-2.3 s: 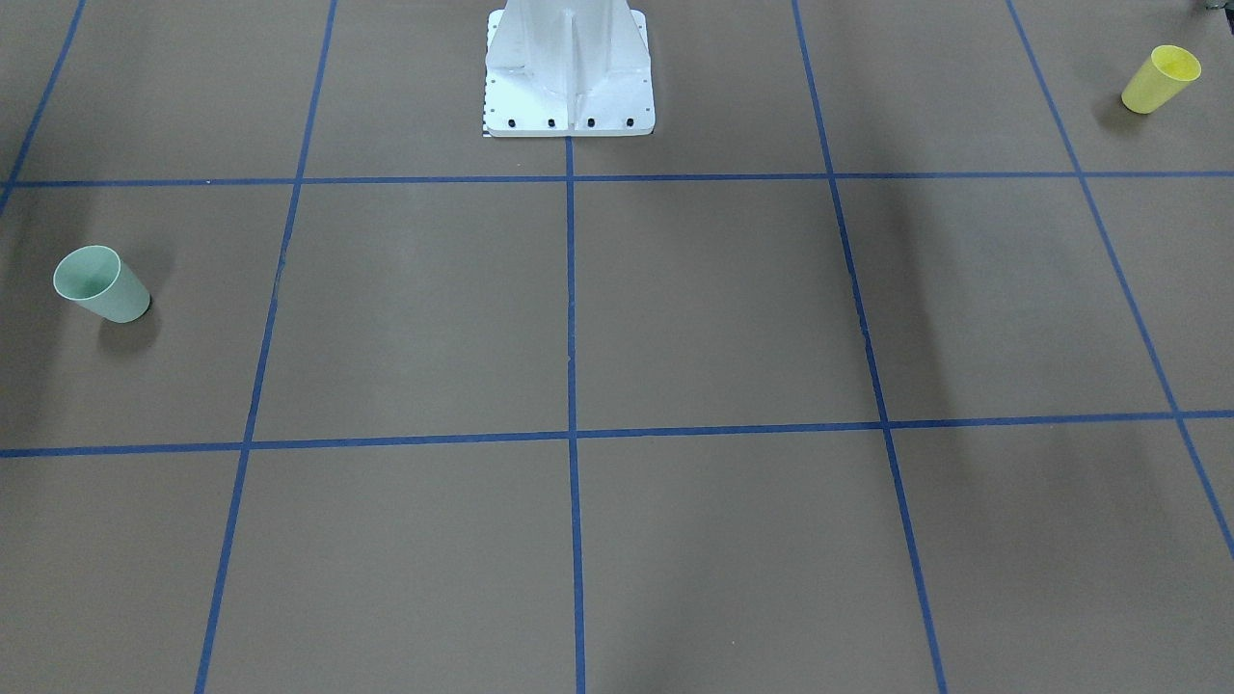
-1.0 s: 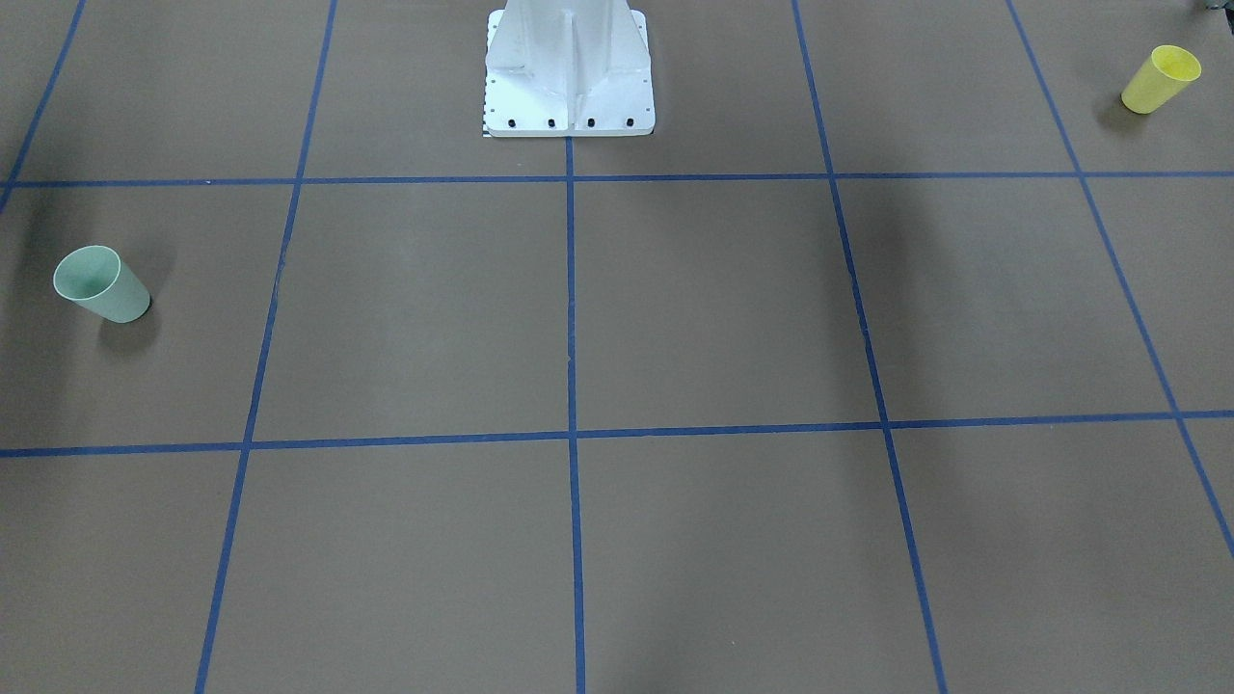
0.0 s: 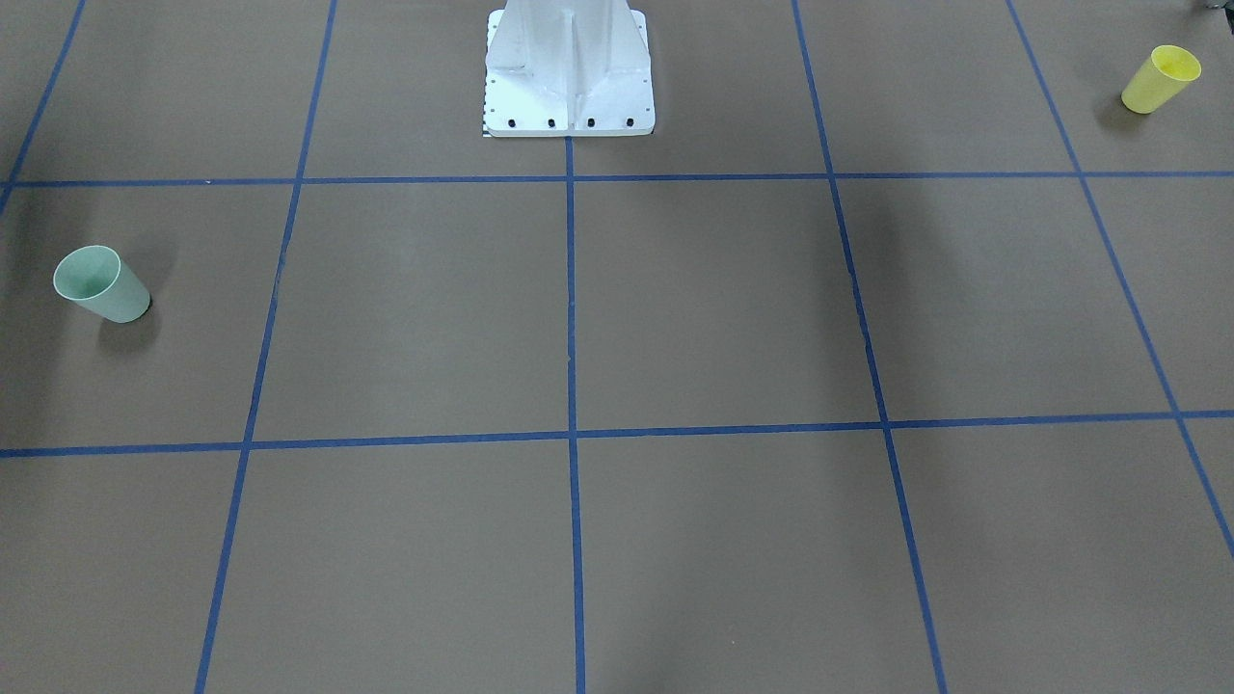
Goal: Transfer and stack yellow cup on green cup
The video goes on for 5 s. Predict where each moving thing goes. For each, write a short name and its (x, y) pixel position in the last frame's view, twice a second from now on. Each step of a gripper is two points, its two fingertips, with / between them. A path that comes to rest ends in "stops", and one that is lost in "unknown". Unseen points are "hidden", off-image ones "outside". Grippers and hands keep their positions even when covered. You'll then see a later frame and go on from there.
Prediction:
robot's left gripper: outside outside outside outside outside outside (1221, 54)/outside (1179, 59)/(1230, 89) (1168, 66)/(1218, 93) (1149, 63)/(1198, 89) (1140, 61)/(1189, 84)

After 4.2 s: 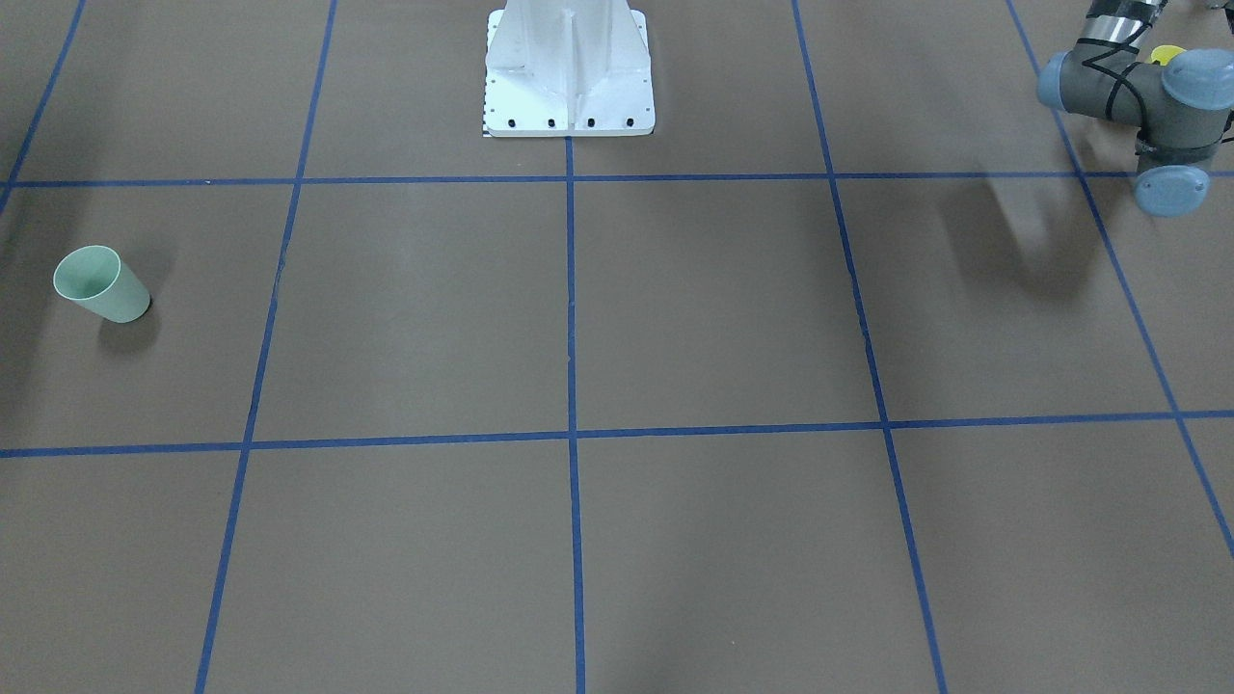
yellow cup: (1159, 79) (1159, 79) (1159, 79) (1160, 78) (1163, 77) (1166, 75) (1182, 60) hidden hidden hidden hidden
robot's left gripper: (1158, 65)/(1207, 92) (1145, 62)/(1194, 86) (1139, 60)/(1189, 82) (1147, 59)/(1196, 80) (1146, 59)/(1193, 80) (1151, 60)/(1187, 75) (1168, 44)/(1203, 62) (1216, 4)/outside outside outside outside

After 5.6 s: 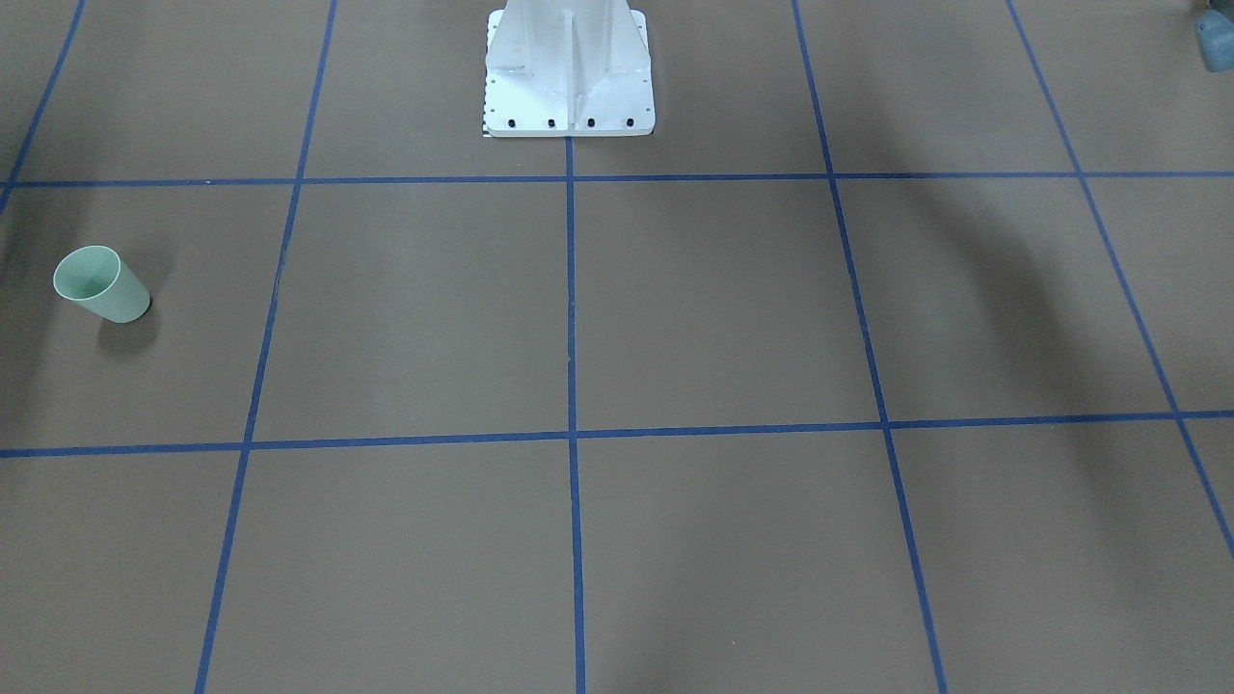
yellow cup: hidden hidden (1151, 420) (1045, 370) (853, 279) (661, 189) (633, 192) stops
robot's left gripper: outside outside outside (891, 415)/(813, 375) (625, 275)/(589, 218) (617, 217)/(599, 160) (623, 226)/(603, 171) (639, 252)/(618, 200) (644, 247)/(624, 196) (636, 240)/(617, 190) (625, 230)/(609, 180)
robot's right gripper: outside outside outside outside outside (251, 231)/(171, 288) (522, 159)/(441, 201) (599, 133)/(515, 168) (606, 152)/(522, 183) (624, 170)/(540, 197) (632, 181)/(553, 206)

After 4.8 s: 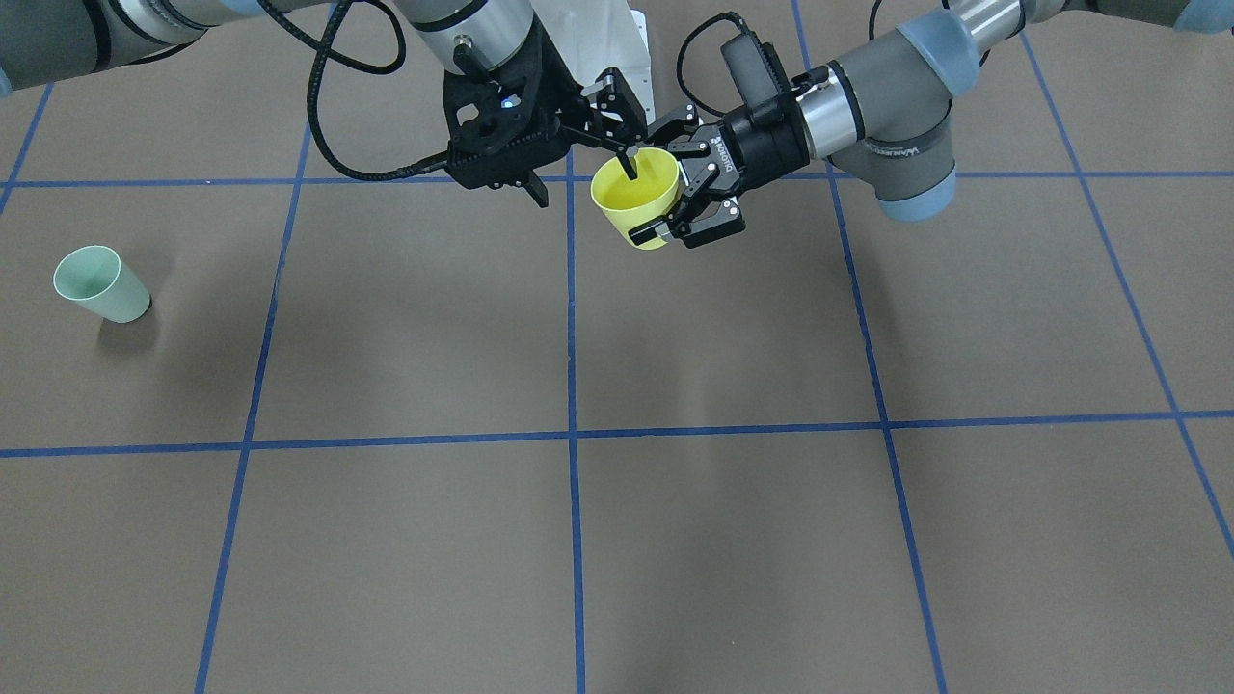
yellow cup: (638, 197) (635, 192) (632, 188) (630, 186) (630, 190) (629, 193) (593, 221) (529, 268) (435, 325) (320, 374) (266, 369)
robot's left gripper: (630, 235)/(613, 185) (623, 227)/(607, 176) (620, 221)/(605, 170) (621, 218)/(606, 168) (625, 219)/(610, 169) (626, 220)/(610, 165) (634, 230)/(613, 163) (644, 250)/(620, 184) (671, 297)/(636, 234) (759, 392)/(701, 341) (922, 453)/(844, 417)
robot's right gripper: (631, 177)/(549, 203) (632, 185)/(555, 209) (635, 186)/(560, 210) (633, 187)/(573, 206) (613, 198)/(598, 203) (607, 207)/(599, 209) (599, 217)/(595, 219) (559, 246)/(555, 247) (390, 345)/(386, 345) (293, 390)/(289, 390) (259, 397)/(255, 397)

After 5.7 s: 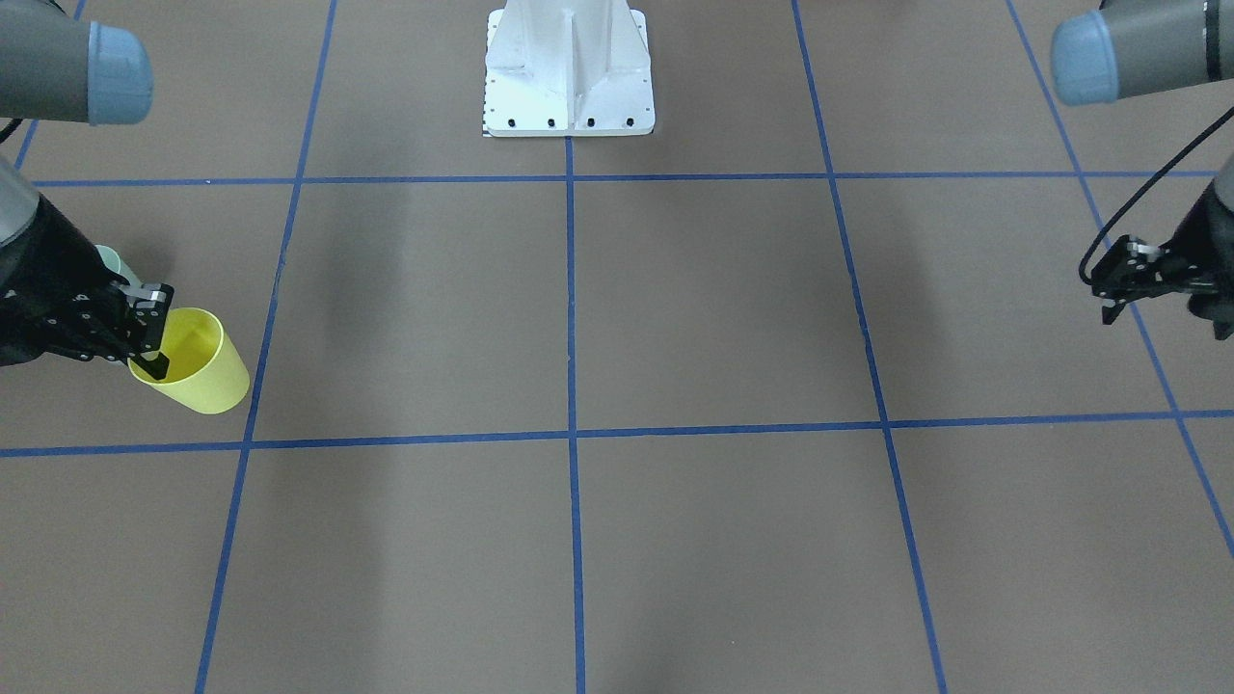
yellow cup: (191, 360) (126, 313) (62, 266) (32, 243) (34, 242) (41, 243) (48, 244) (60, 251) (78, 264) (91, 274) (91, 274)
robot's left gripper: (1215, 333)/(1112, 318) outside/(1212, 263) outside/(1218, 242) outside/(1198, 234) outside/(1193, 229) outside/(1187, 226) outside/(1183, 226) outside/(1182, 226) outside/(1182, 225) stops
robot's right gripper: (163, 374)/(159, 374) (62, 325)/(58, 326) (9, 273)/(5, 274) (0, 255)/outside (16, 254)/(12, 255) (28, 255)/(25, 256) (27, 258)/(23, 259) (33, 259)/(30, 260) (47, 257)/(23, 264) (61, 252)/outside outside

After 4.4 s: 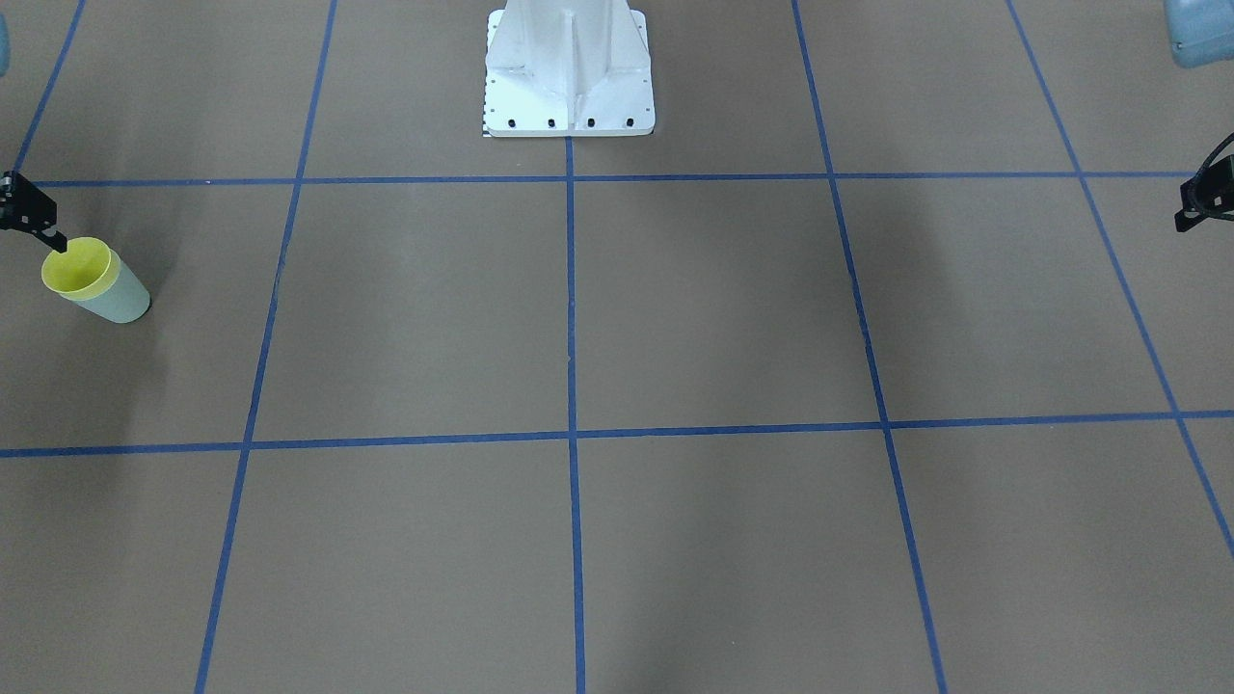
robot's left gripper: outside/(1182, 225) outside/(1184, 223) outside outside outside stops
robot's right gripper: (62, 250)/(2, 267) outside outside outside outside stops

